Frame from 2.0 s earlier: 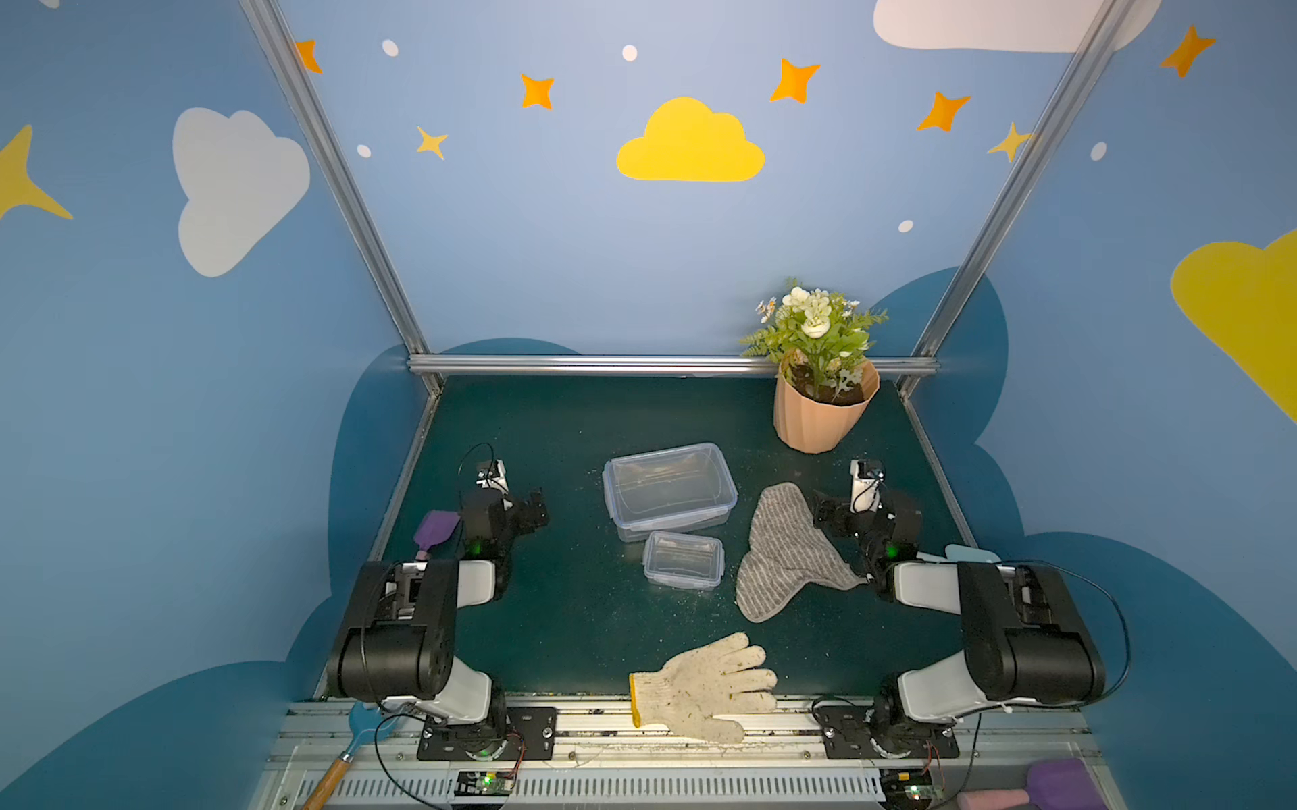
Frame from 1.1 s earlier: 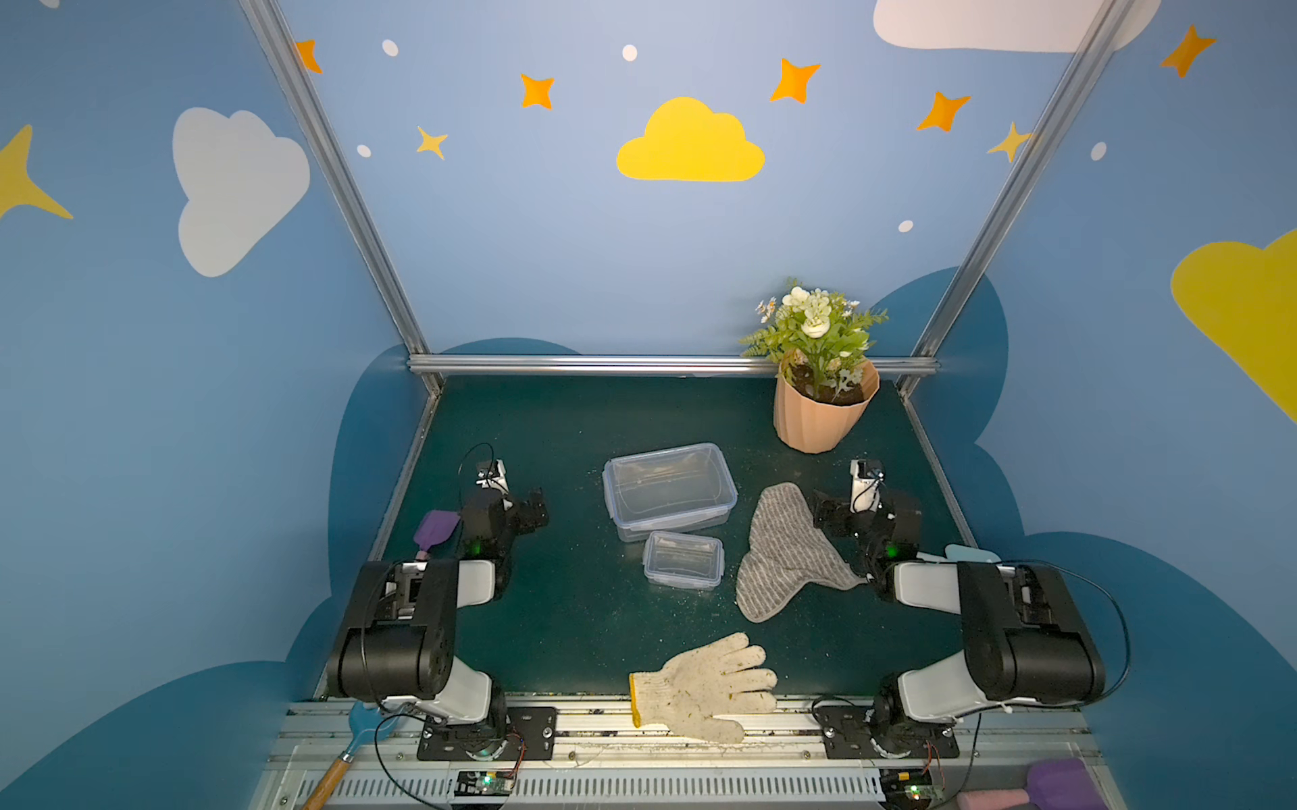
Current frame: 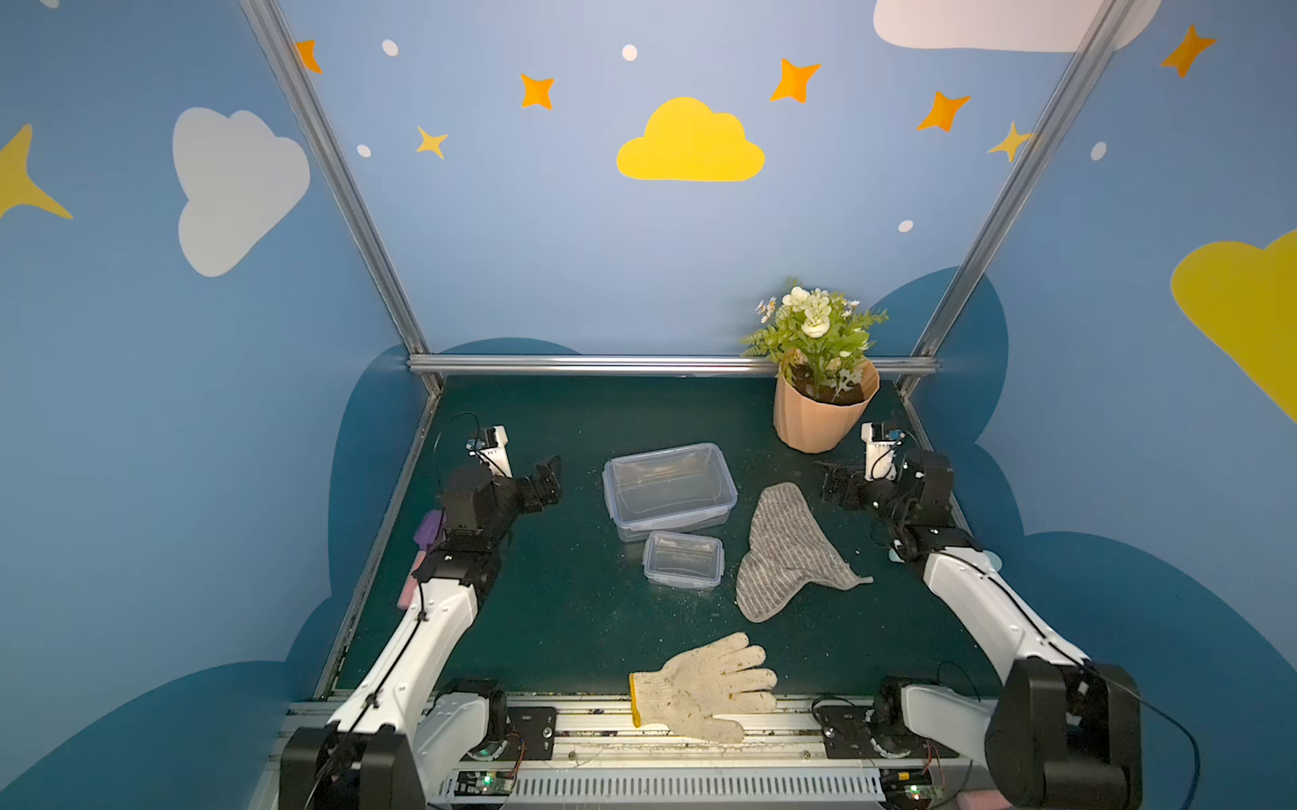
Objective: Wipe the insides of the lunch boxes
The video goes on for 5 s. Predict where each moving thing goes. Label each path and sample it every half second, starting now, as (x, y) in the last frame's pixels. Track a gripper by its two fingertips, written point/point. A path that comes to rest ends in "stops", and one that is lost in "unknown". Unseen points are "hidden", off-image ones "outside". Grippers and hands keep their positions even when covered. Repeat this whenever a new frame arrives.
robot's left gripper: (509, 464)/(557, 458) (593, 522)/(635, 524) (617, 571)/(658, 564) (629, 529)/(667, 516) (646, 498)/(679, 483) (648, 506)/(686, 495) (635, 536)/(676, 527) (636, 558)/(677, 550) (645, 556)/(686, 545) stops
robot's right gripper: (814, 466)/(857, 465) (749, 514)/(773, 513) (717, 534)/(739, 541) (710, 510)/(731, 519) (714, 480)/(733, 492) (719, 470)/(737, 477) (731, 531)/(751, 540) (725, 555)/(737, 563) (726, 559)/(733, 566) (721, 554)/(724, 559) (718, 546)/(720, 549)

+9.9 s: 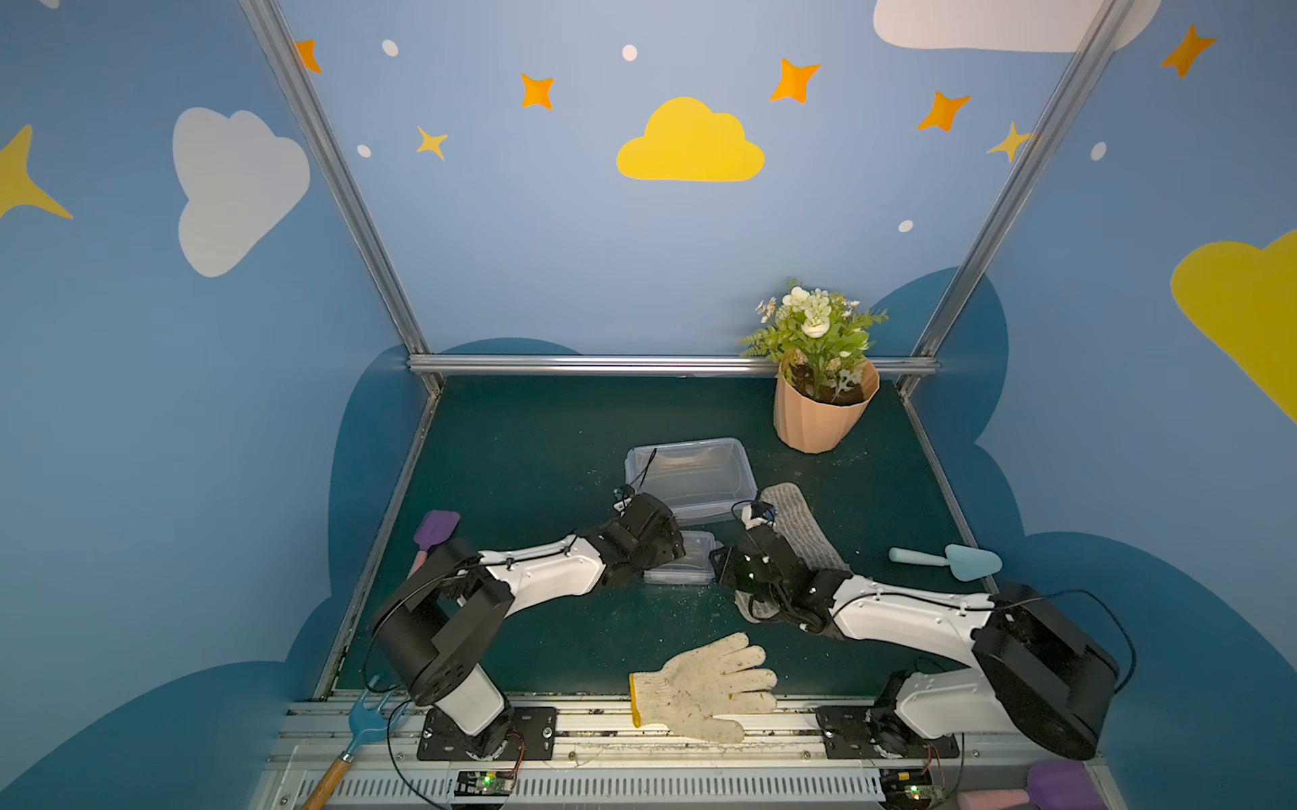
robot's left gripper: (643, 556)/(679, 543) (649, 562)/(693, 550) (637, 570)/(683, 557) (643, 572)/(677, 551) (652, 567)/(681, 545) (651, 560)/(678, 540) (649, 557)/(669, 538) (646, 552)/(659, 538) (642, 548)/(654, 536) stops

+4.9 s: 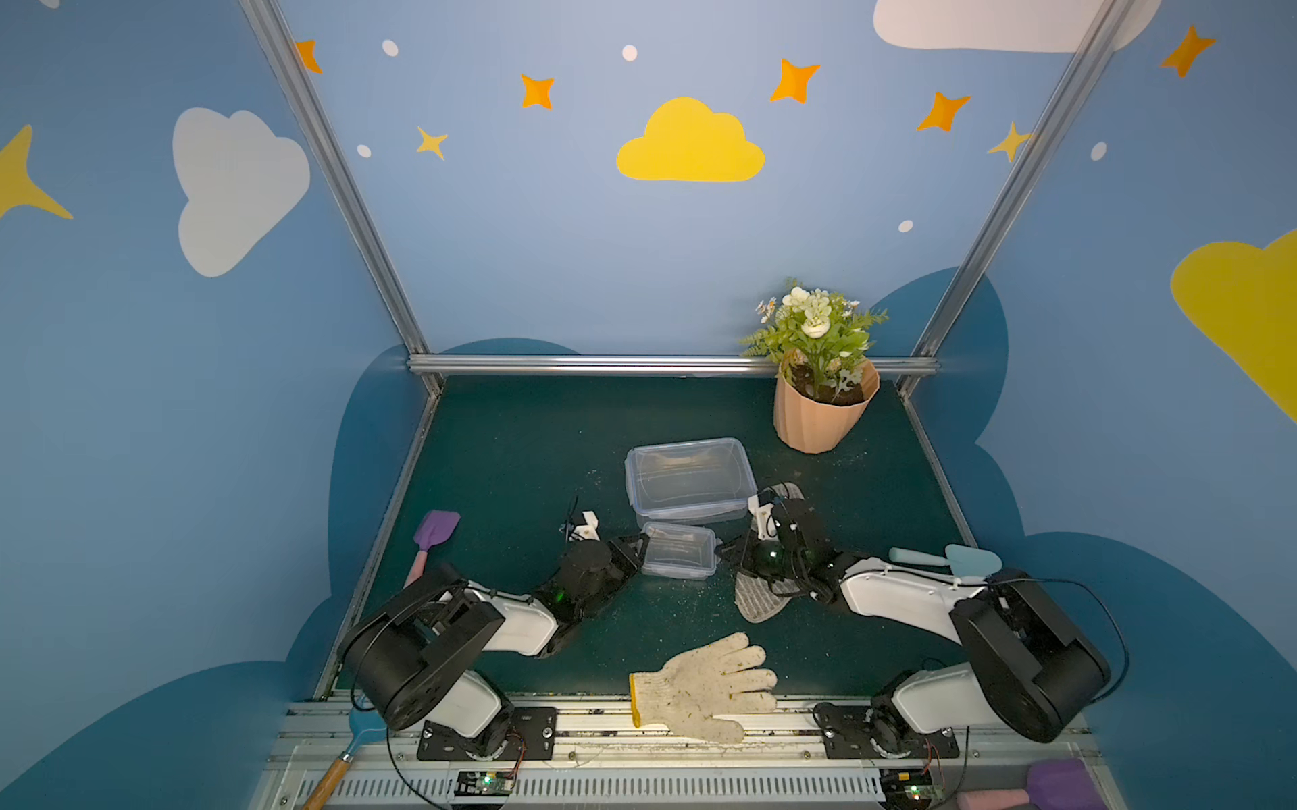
robot's left gripper: (641, 545)/(647, 538) (637, 546)/(644, 539) (636, 544)/(641, 538) (637, 539)/(640, 535) (634, 546)/(638, 542) (628, 556)/(631, 554) (614, 588)/(650, 567) (601, 562)/(643, 545) (606, 514)/(650, 508) (627, 502)/(670, 510) (641, 511)/(681, 521)
robot's right gripper: (716, 552)/(717, 552) (712, 554)/(714, 555) (711, 555)/(712, 556) (711, 558)/(713, 559) (708, 562)/(710, 563) (710, 563)/(711, 564) (702, 568)/(718, 572) (702, 558)/(731, 568) (681, 497)/(701, 505) (691, 492)/(712, 499) (684, 614)/(702, 614)

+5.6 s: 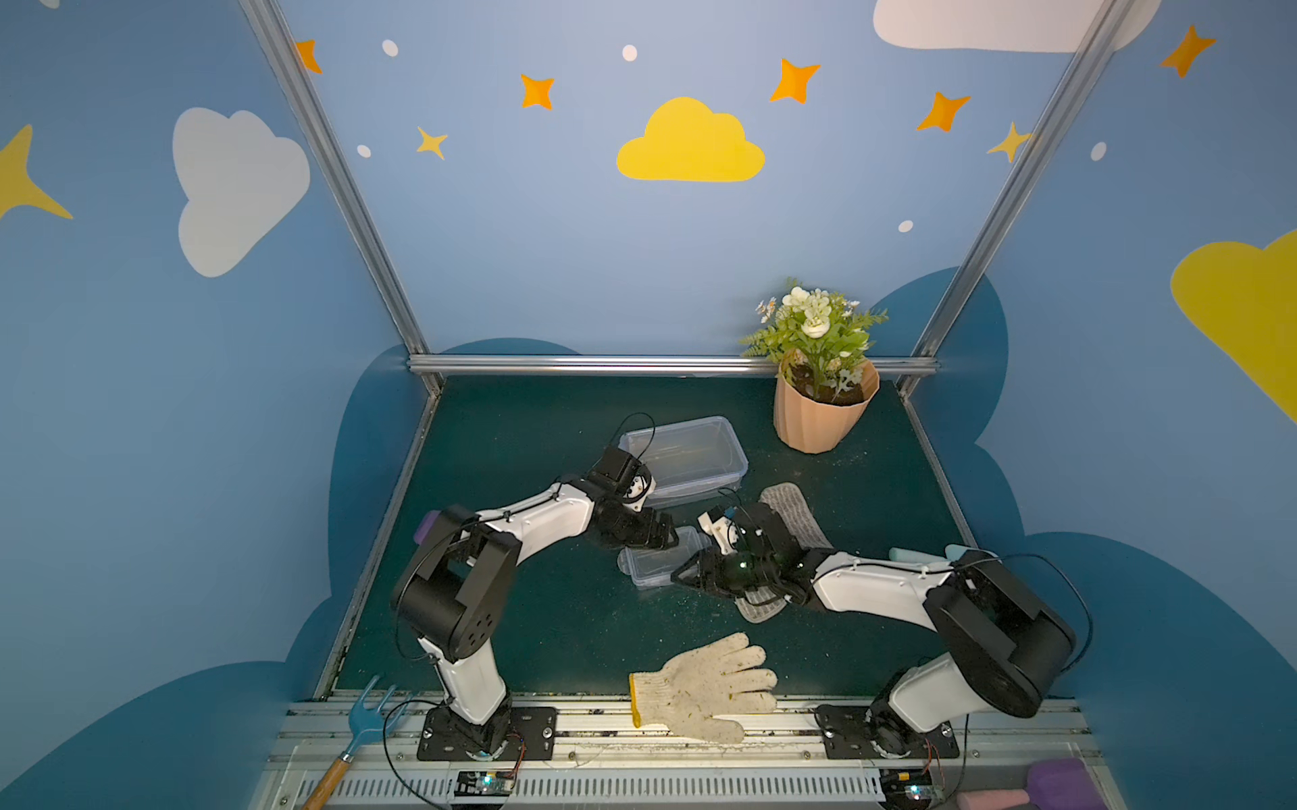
robot's left gripper: (635, 539)/(675, 541) (632, 545)/(670, 535) (640, 564)/(677, 549) (616, 523)/(659, 509) (640, 529)/(677, 517) (664, 566)/(697, 553) (648, 558)/(683, 543) stops
robot's right gripper: (672, 578)/(683, 582) (674, 529)/(686, 535) (680, 516)/(696, 524) (690, 528)/(709, 538) (693, 541)/(709, 551) (707, 535)/(722, 547) (701, 530)/(711, 538) stops

